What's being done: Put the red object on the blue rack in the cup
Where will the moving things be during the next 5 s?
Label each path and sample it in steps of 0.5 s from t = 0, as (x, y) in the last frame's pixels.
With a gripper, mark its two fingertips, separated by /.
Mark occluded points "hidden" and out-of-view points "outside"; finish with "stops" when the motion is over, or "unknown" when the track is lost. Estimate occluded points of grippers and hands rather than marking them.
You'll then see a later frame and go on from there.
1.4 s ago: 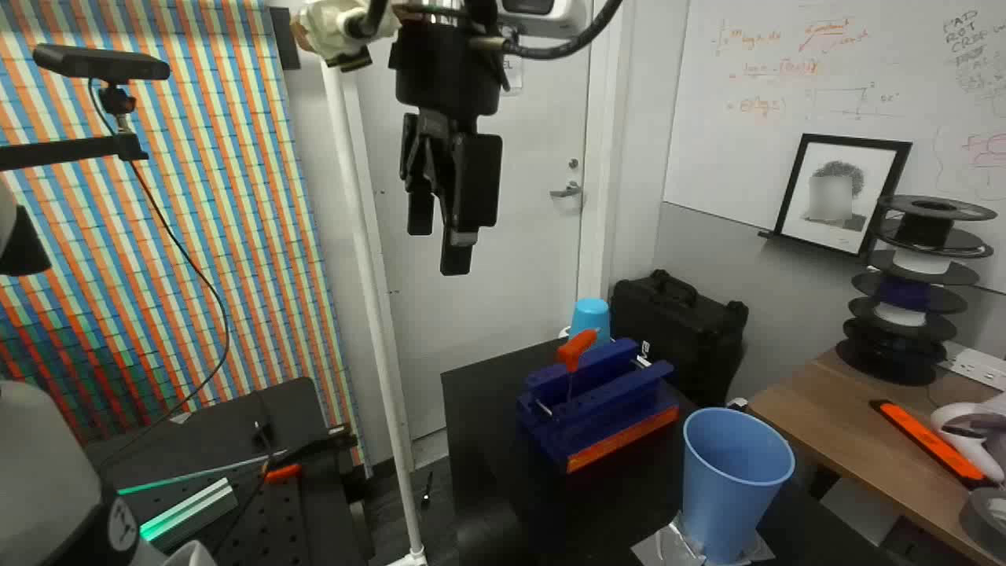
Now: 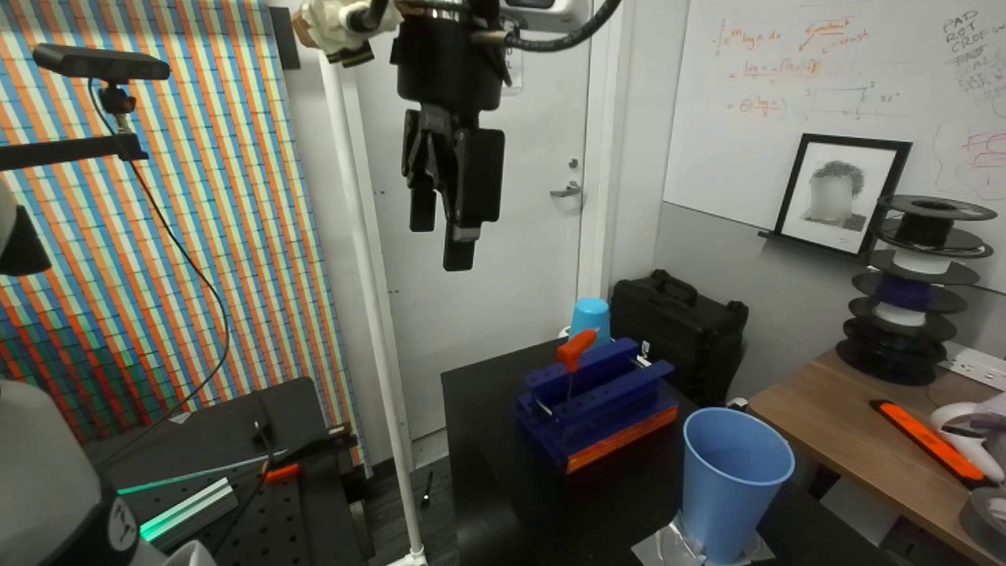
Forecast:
red T-handle hex key: (574, 365) (574, 365) (574, 365) (574, 365) (574, 365) (574, 365) (574, 366) (574, 370) (574, 370) (565, 345) (557, 291)
gripper: (458, 269)/(423, 235) (458, 269)/(423, 235) (458, 269)/(423, 235) (458, 269)/(423, 235) (498, 267)/(449, 245) (586, 265)/(525, 252) (624, 330)/(560, 307) (616, 396)/(561, 368) (593, 399)/(574, 390) (579, 361)/(574, 359) (567, 306)/(562, 305)

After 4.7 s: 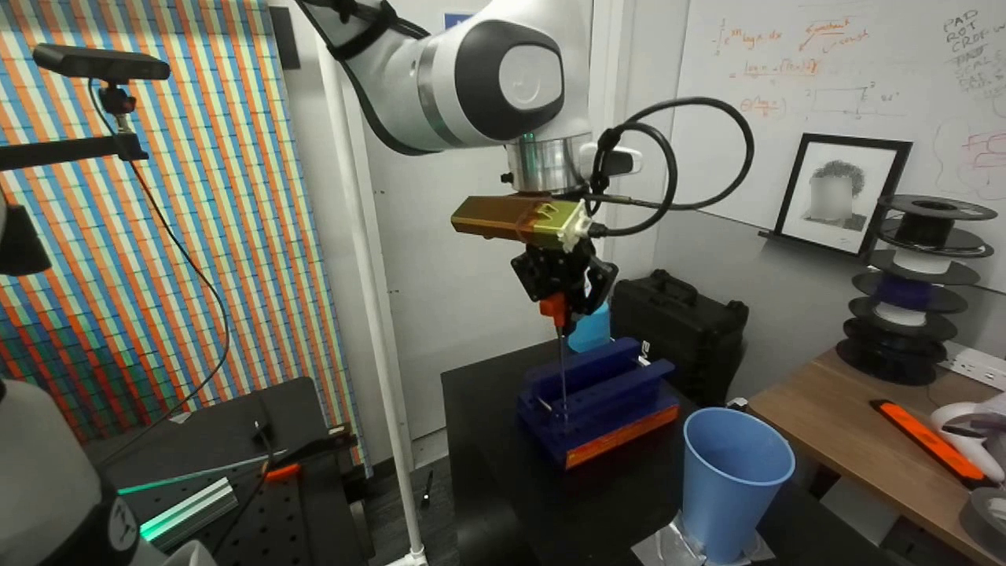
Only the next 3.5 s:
red T-handle hex key: (558, 325) (566, 254) (628, 183) (721, 200) (741, 294) (752, 358) (740, 404) (745, 421)
gripper: (570, 336)/(565, 335) (577, 266)/(571, 266) (648, 175)/(641, 176) (754, 210)/(744, 210) (763, 306)/(754, 303) (771, 374)/(763, 371) (771, 378)/(739, 360) (688, 277)/(621, 252)

